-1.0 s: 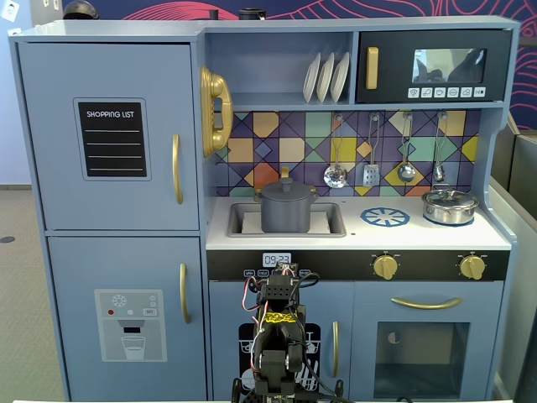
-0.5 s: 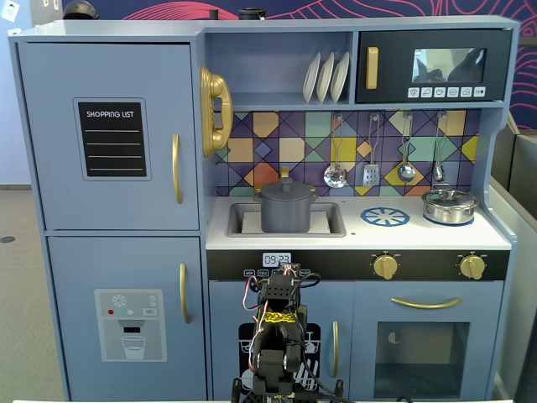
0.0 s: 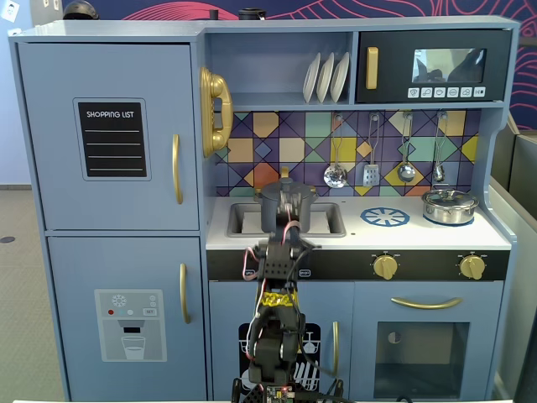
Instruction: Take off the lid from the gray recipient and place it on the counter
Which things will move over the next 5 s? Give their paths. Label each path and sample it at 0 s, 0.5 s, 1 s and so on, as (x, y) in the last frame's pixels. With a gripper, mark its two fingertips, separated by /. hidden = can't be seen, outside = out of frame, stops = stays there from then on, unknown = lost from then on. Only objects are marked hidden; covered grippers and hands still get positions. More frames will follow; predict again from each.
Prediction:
gray pot lid: (286, 190) (286, 190) (286, 190) (286, 190) (303, 178) (329, 174) (366, 208) (371, 222) (373, 228) stops
black robot gripper: (283, 227)/(291, 227) (281, 190)/(298, 190) (280, 186)/(298, 186) (281, 184)/(293, 184) (297, 172)/(308, 173) (323, 168)/(333, 169) (361, 202)/(370, 203) (367, 215)/(377, 216) (351, 217)/(366, 220) (306, 207)/(324, 212) (280, 288)/(287, 289)

